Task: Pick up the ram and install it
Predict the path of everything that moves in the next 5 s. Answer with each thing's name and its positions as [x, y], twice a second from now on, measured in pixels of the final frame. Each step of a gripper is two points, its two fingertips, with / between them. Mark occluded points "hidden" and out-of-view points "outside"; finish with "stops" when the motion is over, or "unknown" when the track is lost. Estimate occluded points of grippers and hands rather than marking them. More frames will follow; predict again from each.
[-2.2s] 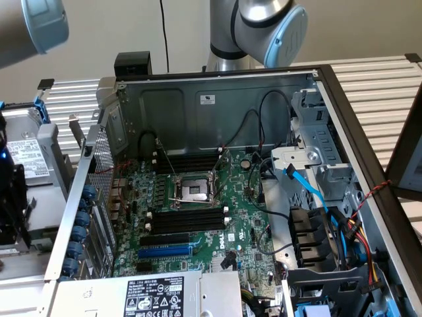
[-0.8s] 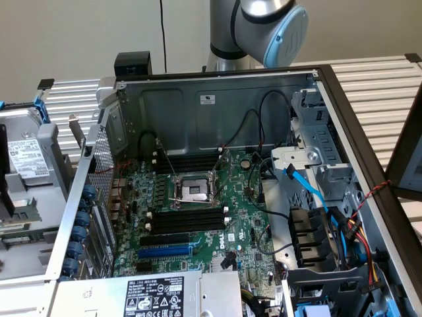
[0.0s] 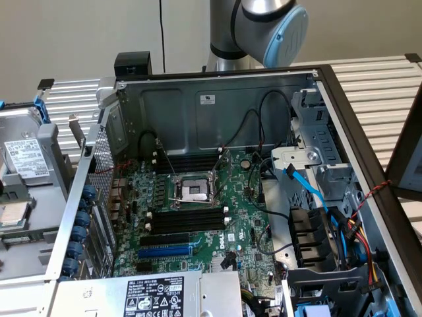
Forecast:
green RAM stick: [0, 195] [0, 181] [0, 169] [0, 163] [0, 161] [0, 152] [0, 137] [1, 126] [3, 123] [16, 122] [33, 120]
black two-finger gripper: outside outside outside outside outside outside outside outside [16, 123]/[18, 120] [30, 122]/[33, 118] [48, 120]/[50, 116]

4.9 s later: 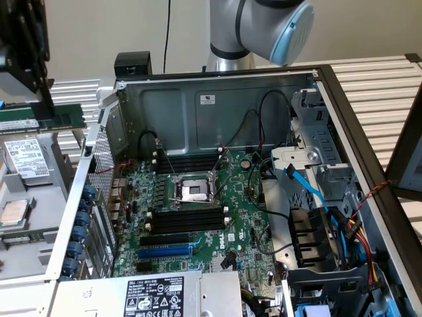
green RAM stick: [29, 120] [47, 119] [65, 117] [82, 116] [100, 114] [117, 112] [133, 109] [149, 106] [166, 103] [176, 98] [178, 89]
black two-finger gripper: [44, 120]/[47, 117] [62, 118]/[64, 115] [80, 116]/[82, 113] [98, 115]/[100, 112] [115, 113]/[117, 110] [132, 111]/[134, 108] [149, 109]/[150, 105] [165, 106]/[166, 103] [181, 103]/[182, 100] [192, 98]/[192, 95] [193, 89]/[193, 85]

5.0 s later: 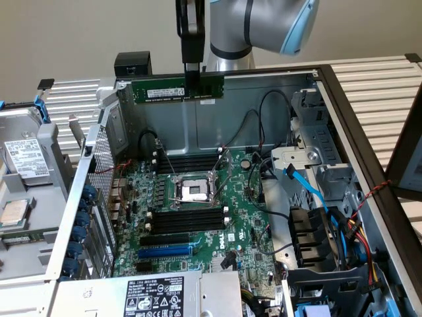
green RAM stick: [178, 89] [181, 89] [183, 89] [184, 92] [186, 94] [187, 97] [188, 102] [189, 108] [190, 116] [192, 129] [192, 143]
black two-finger gripper: [193, 89]/[193, 85] [195, 88]/[195, 85] [197, 89]/[197, 86] [199, 91]/[199, 88] [200, 94]/[200, 91] [202, 97]/[202, 93] [203, 102]/[203, 98] [203, 108]/[203, 105] [204, 116]/[204, 113] [205, 129]/[205, 126] [204, 143]/[204, 140]

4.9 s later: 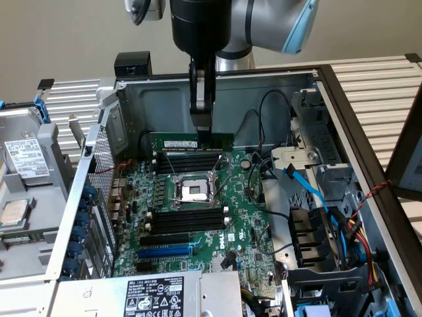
green RAM stick: [193, 141] [190, 147] [189, 154] [188, 160] [186, 165] [185, 172] [185, 179] [186, 188] [188, 193] [189, 198] [189, 203]
black two-finger gripper: [204, 142]/[204, 139] [203, 148]/[203, 145] [201, 154]/[201, 151] [200, 160]/[200, 157] [198, 165]/[198, 162] [197, 172]/[197, 169] [196, 180]/[196, 176] [197, 188]/[197, 185] [199, 193]/[199, 190] [200, 198]/[200, 195] [200, 203]/[200, 199]

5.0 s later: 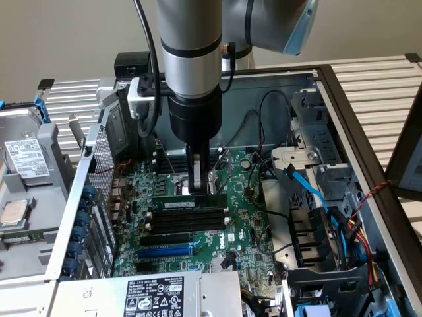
green RAM stick: [189, 203] [190, 207] [190, 211] [189, 213] [188, 214] stops
black two-finger gripper: [200, 203]/[200, 199] [200, 207]/[200, 204] [200, 211]/[200, 207] [200, 213]/[200, 210] [199, 213]/[199, 210] stops

